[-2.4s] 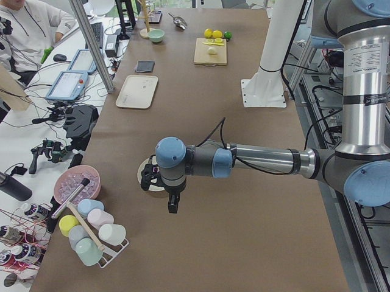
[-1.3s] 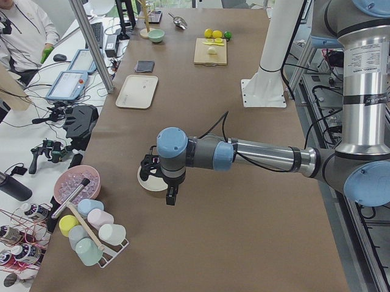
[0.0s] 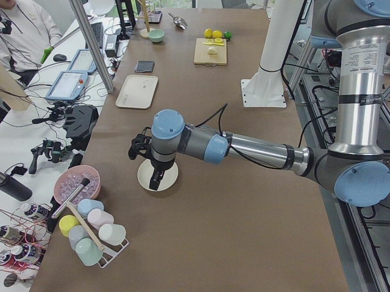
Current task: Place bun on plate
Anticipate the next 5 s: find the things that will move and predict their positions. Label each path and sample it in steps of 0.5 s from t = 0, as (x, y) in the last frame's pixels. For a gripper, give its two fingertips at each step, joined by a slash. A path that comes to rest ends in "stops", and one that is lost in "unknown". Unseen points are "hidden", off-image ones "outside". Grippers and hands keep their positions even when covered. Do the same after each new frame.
round cream plate: (158, 173) (158, 173) (158, 173) (158, 173) (158, 173) (158, 173) (156, 171) (154, 168) (149, 144) (156, 120) (171, 106)
robot's left gripper: (156, 187)/(164, 167) (145, 192)/(154, 172) (144, 206)/(154, 187) (152, 199)/(159, 182) (153, 195)/(159, 179) (155, 197)/(159, 185) (155, 197)/(158, 188) (153, 190)/(154, 189) (143, 160)/(143, 159) (157, 123)/(157, 122) (179, 102)/(179, 102)
robot's right gripper: outside outside (189, 7)/(187, 1) (190, 16)/(188, 10) stops

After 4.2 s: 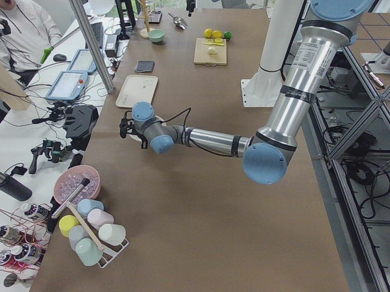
round cream plate: (147, 128) (163, 114) (178, 99) (191, 87) stops
robot's left gripper: (146, 143)/(146, 142) (168, 111)/(168, 111) (186, 99)/(186, 98) (195, 99)/(194, 95) (190, 97)/(189, 86) (169, 107)/(170, 94) (154, 138)/(159, 123) (153, 145)/(159, 129) stops
robot's right gripper: (189, 15)/(187, 9) (189, 15)/(187, 10) (189, 15)/(187, 10) (189, 15)/(187, 10) (188, 17)/(187, 12) (190, 29)/(190, 24) (198, 42)/(198, 36) (208, 47)/(209, 41) (210, 51)/(212, 45) (212, 54)/(213, 49) (212, 54)/(213, 51)

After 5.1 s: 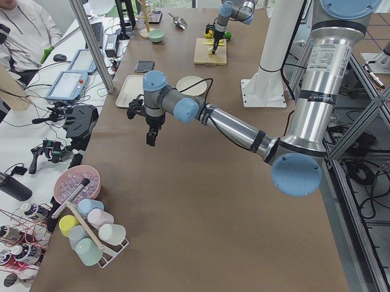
pale bun: (212, 50) (206, 62) (200, 74) (194, 86) stops
robot's left gripper: (152, 146)/(158, 130) (153, 154)/(158, 139) (155, 171)/(158, 154) (156, 176)/(159, 158) (157, 177)/(159, 160) (160, 183)/(161, 165) (170, 200)/(171, 179) (168, 209)/(171, 187) stops
robot's right gripper: (212, 53)/(213, 51) (208, 59)/(208, 58) (199, 74)/(199, 73) (192, 87)/(193, 84) (191, 89)/(193, 82) (187, 84)/(188, 77) (178, 72)/(179, 64) (173, 40)/(172, 32) (179, 14)/(176, 7) (196, 6)/(195, 0) (199, 3)/outside

